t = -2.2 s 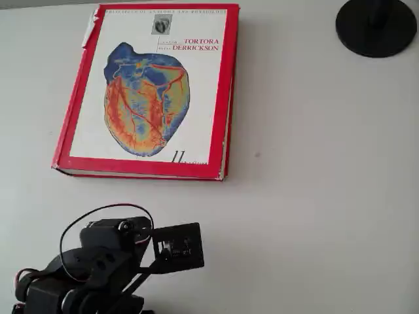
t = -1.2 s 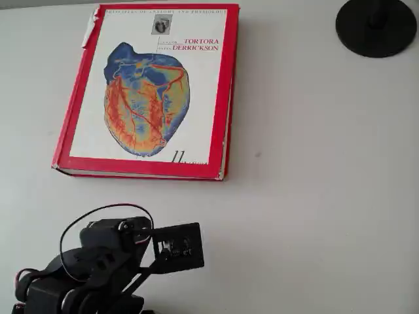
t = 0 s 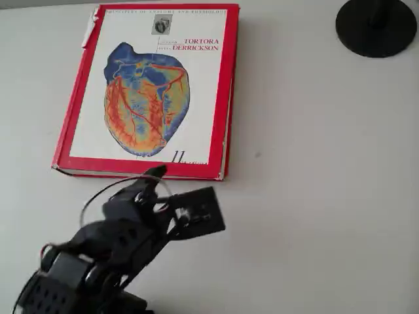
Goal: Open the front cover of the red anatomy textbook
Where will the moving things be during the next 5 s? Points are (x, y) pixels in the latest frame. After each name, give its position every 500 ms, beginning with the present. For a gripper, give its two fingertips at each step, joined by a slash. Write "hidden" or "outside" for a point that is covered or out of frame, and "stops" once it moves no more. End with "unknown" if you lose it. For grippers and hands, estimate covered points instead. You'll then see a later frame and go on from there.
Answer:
red anatomy textbook front cover: (151, 89) (151, 89) (151, 89) (151, 89) (151, 89) (150, 86) (129, 74) (71, 62) (41, 65) (29, 67) (27, 80)
black robot gripper: (165, 166)/(160, 193) (173, 160)/(170, 185) (181, 153)/(180, 177) (185, 150)/(185, 174) (191, 147)/(192, 172) (191, 141)/(191, 167) (153, 105)/(156, 134) (44, 56)/(52, 95) outside outside outside

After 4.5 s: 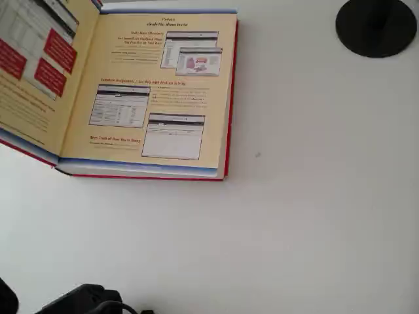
red anatomy textbook front cover: (29, 67) (27, 80) (30, 91) stops
black robot gripper: outside outside outside (75, 136)/(77, 169) (117, 193)/(120, 208) (137, 217)/(139, 224) (139, 218)/(141, 225) (139, 218)/(141, 225) (139, 218)/(141, 225) (139, 218)/(141, 225) (140, 212)/(143, 219)

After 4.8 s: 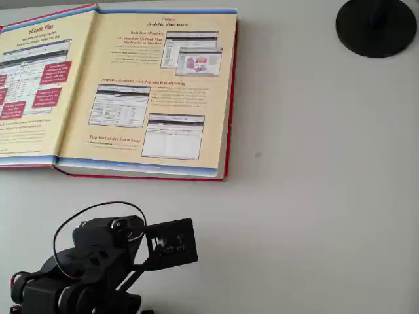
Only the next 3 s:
black robot gripper: (139, 218)/(141, 225) (142, 204)/(145, 211) (145, 194)/(148, 201) (145, 199)/(149, 206) (146, 204)/(149, 211) stops

